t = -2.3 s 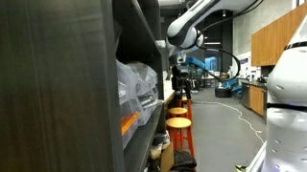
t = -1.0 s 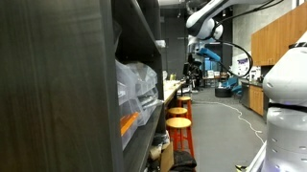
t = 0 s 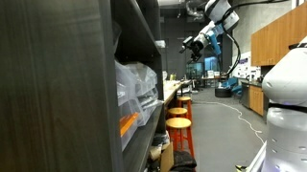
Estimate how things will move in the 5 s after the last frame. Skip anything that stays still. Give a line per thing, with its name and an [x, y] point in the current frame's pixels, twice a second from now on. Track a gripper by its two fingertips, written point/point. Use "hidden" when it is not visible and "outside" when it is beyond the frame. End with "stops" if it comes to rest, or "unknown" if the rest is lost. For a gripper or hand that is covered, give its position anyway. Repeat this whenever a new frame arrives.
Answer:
gripper: [187, 64]/[180, 54] [186, 64]/[180, 54] [175, 58]/[170, 46] [169, 53]/[165, 39] [169, 47]/[166, 33] [166, 46]/[164, 32] [167, 46]/[165, 32] [164, 47]/[162, 33] [164, 47]/[162, 34] [163, 48]/[161, 34] [159, 47]/[157, 36]

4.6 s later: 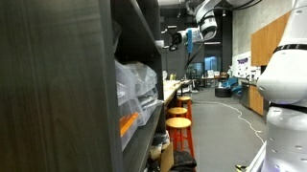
flat translucent plastic container: [151, 44] [151, 43] [150, 42] [157, 41] [168, 39] [181, 38] [184, 42] [182, 48] [178, 52] [173, 54] [168, 57]
gripper: [162, 48]/[161, 34] [158, 47]/[157, 38] [157, 44]/[157, 40] [159, 44]/[158, 40] [173, 41]/[173, 37] [189, 38]/[189, 34] [192, 44]/[192, 39] [189, 50]/[189, 46] [185, 53]/[185, 49] [180, 55]/[179, 51] [175, 57]/[174, 53]

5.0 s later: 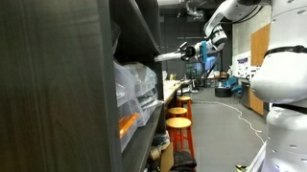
flat translucent plastic container: [168, 57] [165, 60] [164, 63] [161, 65] [158, 67] [155, 67] [152, 68] [149, 69] [145, 71] [146, 74] hidden
gripper: [175, 57]/[174, 53] [172, 61]/[172, 57] [172, 64]/[171, 60] [168, 67]/[167, 63] [166, 67]/[165, 63] [162, 69]/[162, 65] [159, 69]/[158, 66] [154, 71]/[154, 67] [151, 73]/[150, 68] [154, 76]/[152, 64] [156, 79]/[151, 68]

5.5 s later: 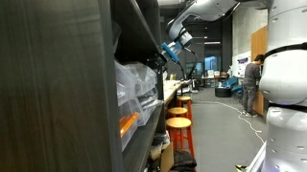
gripper: [154, 75]/[146, 65] [155, 76]/[146, 67] [160, 77]/[151, 69] [162, 71]/[155, 61] [172, 69]/[166, 58] [187, 71]/[178, 63] [203, 72]/[191, 69] [202, 65]/[190, 62] [201, 65]/[189, 61] [201, 65]/[189, 61] [192, 69]/[181, 63]

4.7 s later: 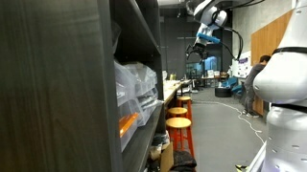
gripper: [199, 65]/[187, 61] [190, 71]/[178, 66] [183, 76]/[172, 69] [177, 79]/[168, 71] [172, 77]/[164, 68] [168, 77]/[161, 66] [163, 76]/[158, 65] [157, 77]/[152, 66] [155, 78]/[150, 66] [152, 77]/[148, 66] [151, 76]/[149, 72]

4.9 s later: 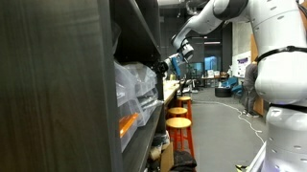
flat translucent plastic container: hidden [145, 76] [148, 76] [155, 74] [164, 72] [172, 69] [180, 65] [188, 61] [187, 56] [182, 49] [178, 43]
gripper: [151, 77]/[148, 71] [150, 76]/[149, 73] [151, 76]/[150, 73] [161, 73]/[160, 70] [170, 71]/[169, 68] [180, 70]/[178, 67] [189, 69]/[186, 66] [197, 60]/[195, 56] [200, 50]/[199, 46] [195, 43]/[194, 38] [187, 42]/[187, 38]

